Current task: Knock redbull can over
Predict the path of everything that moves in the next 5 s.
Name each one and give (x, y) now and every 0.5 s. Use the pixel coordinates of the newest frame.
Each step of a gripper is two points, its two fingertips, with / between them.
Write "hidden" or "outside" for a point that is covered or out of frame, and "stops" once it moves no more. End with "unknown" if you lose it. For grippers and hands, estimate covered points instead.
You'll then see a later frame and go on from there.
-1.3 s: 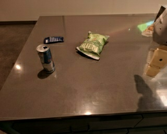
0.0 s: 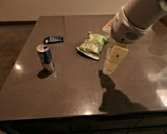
blue and silver Red Bull can: (46, 58) (46, 58) (46, 58) (46, 58) (46, 58) (47, 58) (48, 55) (59, 54) (68, 53) (75, 57) (79, 61)
robot gripper: (106, 73)/(108, 60) (78, 76)/(79, 61) (58, 77)/(58, 62) (46, 72)/(49, 59) (41, 70)/(45, 57) (41, 67)/(44, 55) (43, 57)/(45, 51) (53, 55)/(54, 48) (63, 54)/(63, 48) (69, 60)/(69, 54) (73, 65)/(72, 59)

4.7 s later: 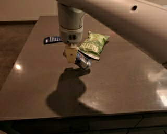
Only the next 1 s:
blue and silver Red Bull can: (77, 59) (77, 62) (71, 67)
robot gripper: (71, 62)/(71, 55) (73, 69)/(72, 60) (75, 81)/(73, 64)

